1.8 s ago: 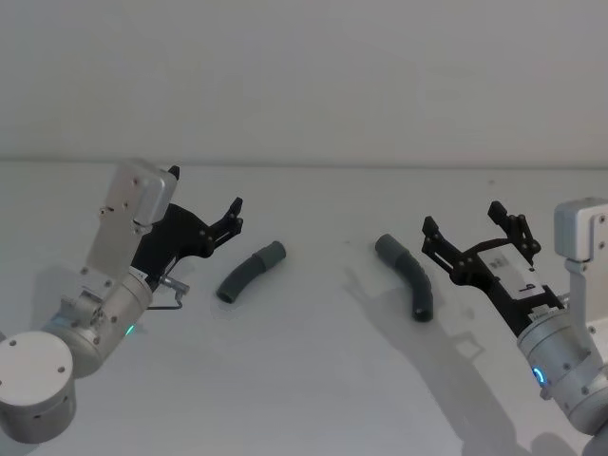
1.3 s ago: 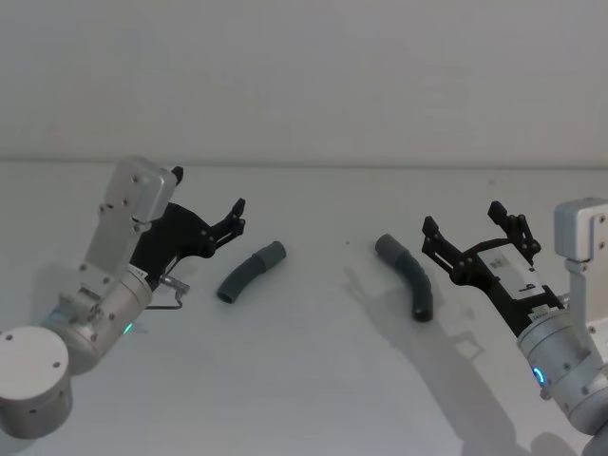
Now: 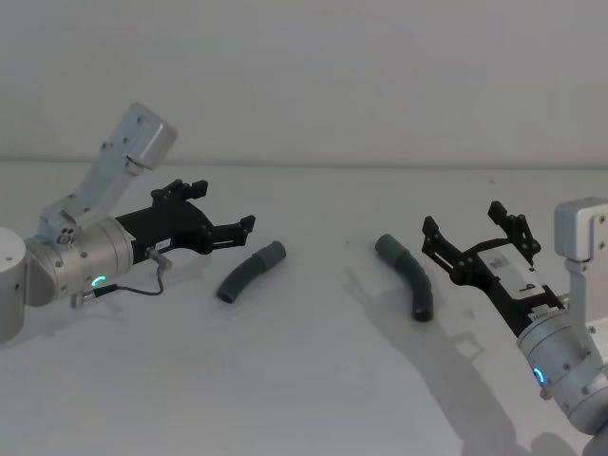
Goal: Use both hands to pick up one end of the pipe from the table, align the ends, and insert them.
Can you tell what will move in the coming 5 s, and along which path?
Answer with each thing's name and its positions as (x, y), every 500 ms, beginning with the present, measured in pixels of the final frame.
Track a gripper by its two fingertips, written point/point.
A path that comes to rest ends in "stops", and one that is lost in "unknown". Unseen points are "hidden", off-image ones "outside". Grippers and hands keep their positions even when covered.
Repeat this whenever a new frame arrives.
robot's left gripper: (207, 183)/(252, 219) (212, 189)/(257, 222) (218, 198)/(261, 233) (224, 207)/(264, 244) (230, 213)/(270, 250) (236, 221)/(276, 256) (238, 228)/(279, 261) (236, 232)/(278, 264) (236, 236)/(277, 268) (242, 240)/(272, 264) (249, 247)/(264, 258)

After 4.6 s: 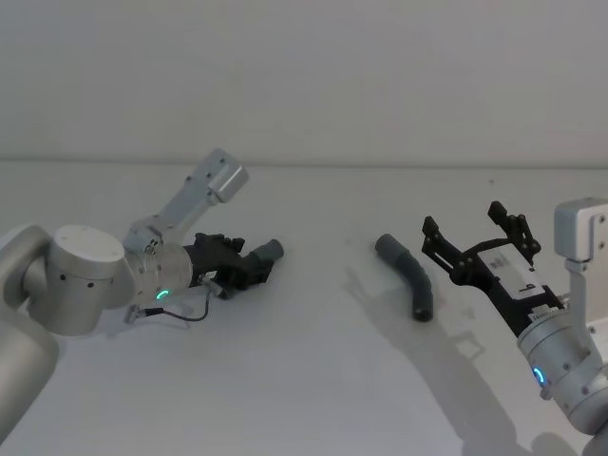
robot's right gripper: (429, 222)/(492, 206) (429, 222)/(492, 206) (428, 222)/(491, 206) (408, 243)/(465, 219) (406, 257)/(459, 235) (399, 263)/(450, 244) (390, 272)/(440, 255) (383, 278)/(432, 261) (382, 281)/(431, 265) (391, 278)/(422, 267) (401, 275)/(414, 270)

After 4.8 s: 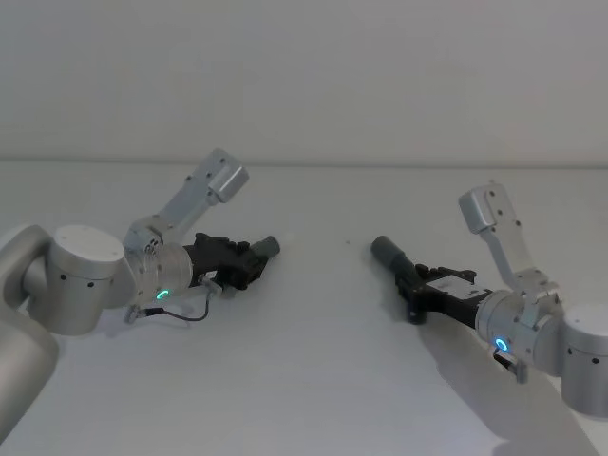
gray hose with white connector: (251, 262) (251, 262) (252, 258) (262, 222) (274, 193) (274, 207) (273, 219) (274, 226) stops
gray hose with wide socket: (404, 276) (404, 276) (405, 270) (408, 247) (409, 235) (408, 244) (402, 251) (391, 255) (385, 255) (382, 251) (379, 245)
robot's left gripper: (249, 247)/(264, 258) (249, 247)/(264, 258) (250, 243)/(265, 255) (260, 205)/(273, 219) (269, 180)/(280, 199) (270, 189)/(277, 210) (267, 207)/(270, 230) (270, 211)/(272, 235) stops
robot's right gripper: (399, 276)/(416, 270) (401, 275)/(415, 271) (402, 269)/(416, 263) (406, 241)/(420, 234) (410, 239)/(422, 229) (413, 250)/(422, 236) (405, 254)/(413, 238) (391, 262)/(399, 245) (387, 260)/(394, 243) (385, 256)/(392, 239) (379, 250)/(387, 234)

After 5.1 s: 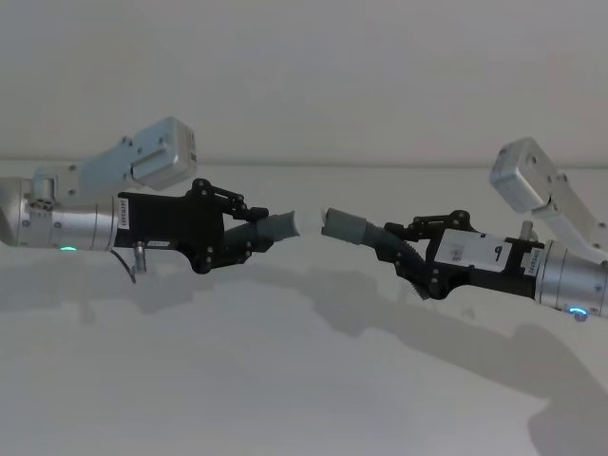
robot's left gripper: (269, 216)/(272, 240) (268, 214)/(270, 238) (264, 212)/(267, 236) (263, 215)/(265, 239) (262, 218)/(263, 243) (256, 218)/(258, 242) (257, 217)/(258, 241) (259, 218)/(261, 241) (262, 218)/(264, 242) (266, 219)/(268, 243) (269, 221)/(270, 245)

